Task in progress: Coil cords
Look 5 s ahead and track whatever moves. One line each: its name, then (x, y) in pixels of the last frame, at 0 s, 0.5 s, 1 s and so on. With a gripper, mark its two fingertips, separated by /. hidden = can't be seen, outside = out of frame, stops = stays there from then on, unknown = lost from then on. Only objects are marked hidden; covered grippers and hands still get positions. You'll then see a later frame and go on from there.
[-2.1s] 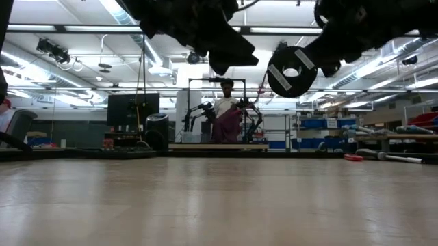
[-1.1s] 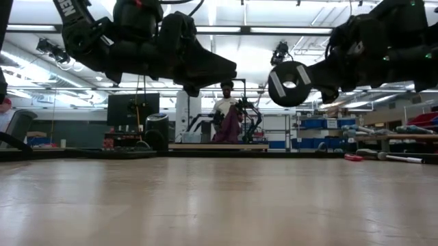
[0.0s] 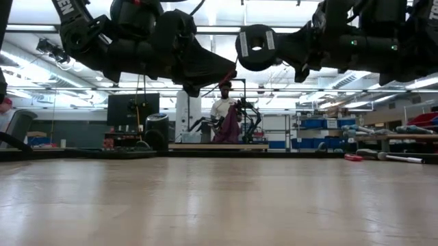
black spool of red wire: (257, 48) (248, 41) (255, 46) (270, 56) (271, 58) (266, 54) (258, 56) (258, 49) (259, 35) (254, 14) (254, 6)
robot's left gripper: (236, 73)/(235, 66) (237, 69)/(237, 62) (237, 67)/(236, 59) (233, 76)/(233, 70) (245, 54)/(244, 47) (248, 57)/(248, 50) (248, 56)/(248, 55) (247, 58)/(247, 58) (250, 35)/(250, 35) (247, 13)/(247, 13) (247, 6)/(247, 6)
robot's right gripper: (263, 43)/(263, 43) (252, 39)/(252, 39) (256, 40)/(256, 40) (278, 52)/(278, 52) (275, 53)/(275, 53) (274, 49)/(274, 49) (263, 49)/(263, 49) (275, 40)/(273, 46) (278, 60)/(276, 66) (244, 46)/(245, 50) (238, 32)/(239, 36)

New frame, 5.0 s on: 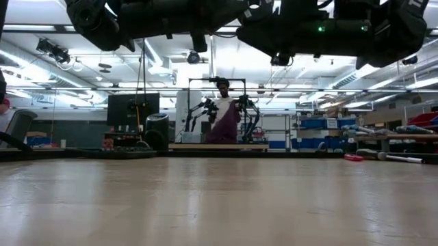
black spool of red wire: (254, 6) (255, 12) (255, 22) (256, 45) (252, 15) (245, 0) (244, 0) (249, 2) (251, 24) (250, 59) (250, 95)
robot's left gripper: (247, 6)/(247, 6) (247, 9)/(247, 9) (246, 21)/(247, 21) (245, 58)/(245, 58) (245, 13)/(245, 12) outside outside outside (247, 46)/(247, 45) (237, 89)/(237, 88) (237, 91)/(237, 91)
robot's right gripper: (238, 32)/(239, 36) (236, 38)/(237, 38) (255, 44)/(255, 45) (266, 88)/(266, 88) (248, 52)/(249, 56) (229, 44)/(231, 47) (222, 35)/(224, 39) (223, 42)/(223, 42) (256, 76)/(256, 76) (268, 87)/(268, 87) (261, 72)/(261, 74)

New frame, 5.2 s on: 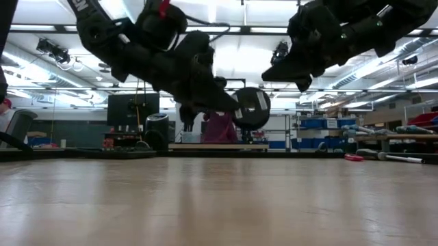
black spool of red wire: (250, 109) (260, 106) (264, 105) (266, 105) (267, 105) (268, 104) (271, 100) (274, 96) (275, 87) (273, 69) (271, 52)
robot's left gripper: (238, 106)/(238, 106) (246, 105)/(246, 105) (253, 102)/(253, 102) (252, 102)/(253, 102) (253, 101)/(253, 101) (256, 97)/(256, 97) (256, 96)/(257, 96) (261, 87)/(263, 80) (259, 91)/(261, 84) (266, 77)/(269, 70) (270, 66)/(272, 61)
robot's right gripper: (263, 76)/(263, 77) (268, 77)/(268, 81) (269, 74)/(268, 78) (276, 88)/(275, 91) (270, 85)/(270, 87) (273, 86)/(272, 89) (274, 92)/(274, 92) (280, 86)/(280, 86) (284, 69)/(284, 69) (283, 48)/(283, 48) (283, 39)/(283, 39)

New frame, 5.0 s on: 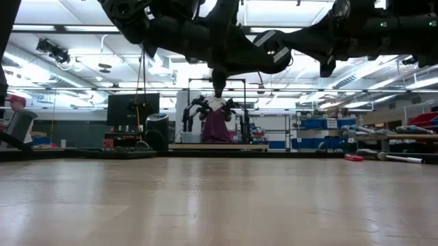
black spool of red wire: (271, 52) (270, 53) (267, 68) (266, 72) (268, 70) (274, 70) (281, 68) (288, 65) (289, 52) (291, 47) (291, 46)
robot's left gripper: (270, 66)/(272, 61) (271, 64)/(271, 64) (265, 78)/(265, 78) (261, 82)/(261, 82) (262, 79)/(262, 79) (260, 85)/(261, 79) (258, 56)/(259, 44) (257, 53)/(256, 50) (259, 60)/(255, 71) (263, 50)/(261, 63) (266, 51)/(265, 55)
robot's right gripper: (283, 39)/(283, 39) (284, 42)/(283, 44) (295, 41)/(294, 46) (276, 60)/(276, 65) (276, 67)/(276, 69) (276, 71)/(276, 71) (291, 70)/(291, 70) (296, 65)/(296, 65) (297, 53)/(297, 53) stops

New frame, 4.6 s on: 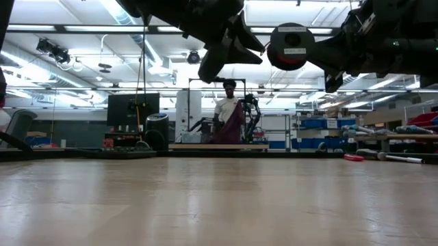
black spool of red wire: (291, 47) (291, 46) (290, 52) (287, 60) (286, 56) (288, 42) stops
robot's left gripper: (264, 50)/(261, 62) (266, 50)/(266, 54) (270, 51)/(270, 51) (258, 59)/(258, 59) (262, 58)/(262, 58) (275, 50)/(275, 50) (281, 63)/(281, 63) (285, 54)/(285, 54) (279, 66)/(280, 65) (266, 86)/(266, 85) (253, 84)/(253, 85)
robot's right gripper: (297, 51)/(297, 51) (298, 50)/(298, 51) (297, 51)/(297, 51) (294, 64)/(294, 64) (293, 60)/(293, 60) (295, 47)/(295, 47) (296, 42)/(296, 42) (296, 41)/(296, 42) (296, 42)/(296, 42) (296, 41)/(296, 42) (296, 46)/(296, 47)

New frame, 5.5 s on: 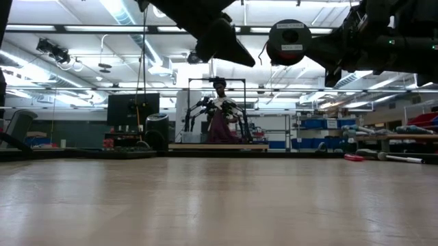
black spool of red wire: (289, 42) (289, 41) (289, 40) (290, 39) (291, 38) (292, 37) (293, 35) (293, 35) stops
robot's left gripper: (253, 63)/(253, 65) (263, 50)/(263, 52) (267, 44)/(267, 45) (266, 51)/(266, 51) (269, 45)/(269, 45) (268, 44)/(268, 44) (277, 44)/(277, 44) (280, 42)/(280, 39) (274, 39)/(272, 22) (260, 57)/(258, 43) (257, 62)/(256, 52)
robot's right gripper: (296, 46)/(296, 46) (296, 45)/(296, 45) (296, 43)/(296, 44) (296, 44)/(296, 44) (297, 41)/(297, 42) (298, 41)/(298, 41) (299, 38)/(299, 38) stops

